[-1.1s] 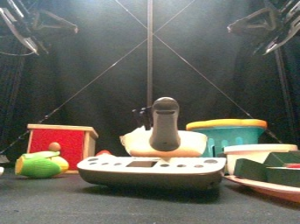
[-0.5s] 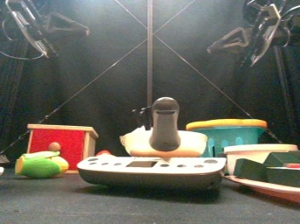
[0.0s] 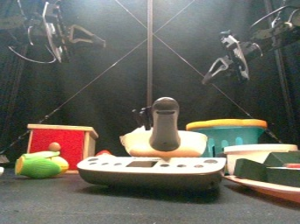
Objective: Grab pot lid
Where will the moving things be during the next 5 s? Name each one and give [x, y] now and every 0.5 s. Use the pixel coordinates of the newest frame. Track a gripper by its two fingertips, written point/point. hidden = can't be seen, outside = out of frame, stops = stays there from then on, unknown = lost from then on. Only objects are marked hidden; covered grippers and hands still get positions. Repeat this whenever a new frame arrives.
left gripper: [105, 44]/[103, 46] [104, 47]/[102, 49] [103, 49]/[101, 51] [101, 51]/[99, 52] [100, 50]/[98, 52] [98, 50]/[97, 51] [98, 50]/[97, 52] [95, 54]/[94, 56] [92, 59]/[91, 61] [89, 64]/[87, 66] [87, 66]/[86, 68]
right gripper: [203, 83]/[206, 84] [210, 111]/[212, 111] [214, 133]/[215, 132] [214, 147]/[213, 145] [216, 152]/[214, 148] [218, 157]/[216, 152] [218, 157]/[216, 152] [218, 154]/[215, 150] [218, 151]/[215, 147] [218, 147]/[215, 144] [216, 154]/[212, 149]

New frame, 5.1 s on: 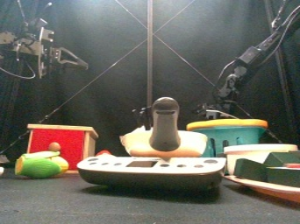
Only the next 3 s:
right gripper: [216, 156]/[212, 151] [217, 157]/[213, 152] [219, 158]/[213, 153] [219, 160]/[214, 154] [219, 162]/[214, 156] stops

